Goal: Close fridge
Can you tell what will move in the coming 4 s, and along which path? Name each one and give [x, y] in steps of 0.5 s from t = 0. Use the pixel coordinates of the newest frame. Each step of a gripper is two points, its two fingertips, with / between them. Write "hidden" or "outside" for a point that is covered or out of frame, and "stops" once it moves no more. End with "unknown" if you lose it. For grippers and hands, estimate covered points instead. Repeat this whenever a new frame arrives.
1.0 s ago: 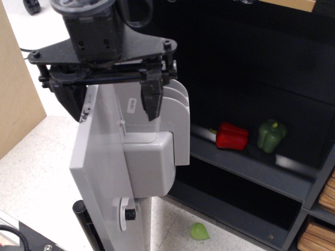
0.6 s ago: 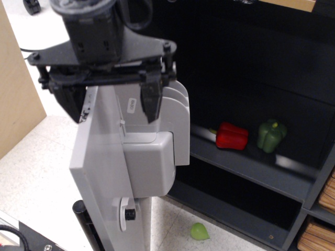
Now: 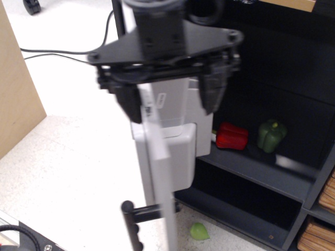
grey fridge door: [160, 139] [195, 134] [216, 128] [216, 128] [216, 128] [220, 122] [222, 115] stops
black robot gripper: [138, 123]/[210, 113] [214, 110]/[279, 98] [242, 74]/[310, 58] [210, 114]/[272, 108] [177, 153]/[235, 158] [216, 137]/[270, 138] [252, 122]/[302, 117] [257, 122]/[306, 116] [248, 134]/[297, 129]

